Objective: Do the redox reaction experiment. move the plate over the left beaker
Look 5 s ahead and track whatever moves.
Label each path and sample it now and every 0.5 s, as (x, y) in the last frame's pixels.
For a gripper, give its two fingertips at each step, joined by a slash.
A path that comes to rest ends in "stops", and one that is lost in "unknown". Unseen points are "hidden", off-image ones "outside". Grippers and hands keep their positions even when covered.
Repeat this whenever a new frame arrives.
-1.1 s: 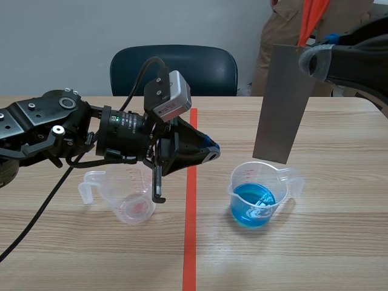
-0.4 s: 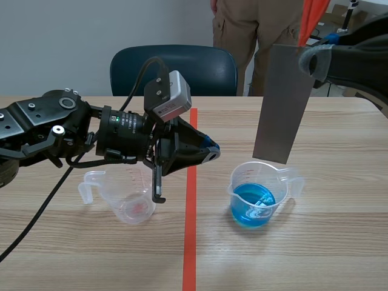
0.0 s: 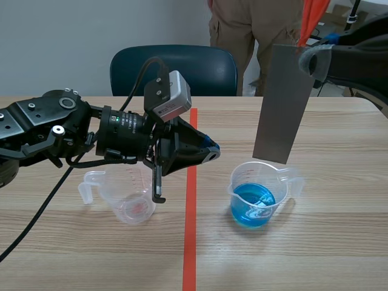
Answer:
metal plate with orange ribbon: (283, 101) (283, 101) (268, 94) (250, 85) (218, 64) (170, 80) (130, 85) (114, 97) (93, 113) (84, 126) (91, 122)
robot's left gripper: (215, 154)/(215, 154) (164, 140)/(164, 140) (77, 168)/(77, 168) (54, 205)/(54, 205) (94, 245)/(94, 245) (41, 267)/(41, 267) (28, 288)/(28, 288) (10, 289)/outside outside outside outside
robot's right gripper: (312, 54)/(312, 53) (312, 54)/(312, 54) (306, 44)/(306, 43) (271, 43)/(271, 43) (232, 14)/(232, 14) (175, 33)/(175, 33) (130, 40)/(130, 40) (110, 55)/(111, 55) (74, 85)/(74, 85) (70, 84)/(70, 84) (84, 82)/(84, 82)

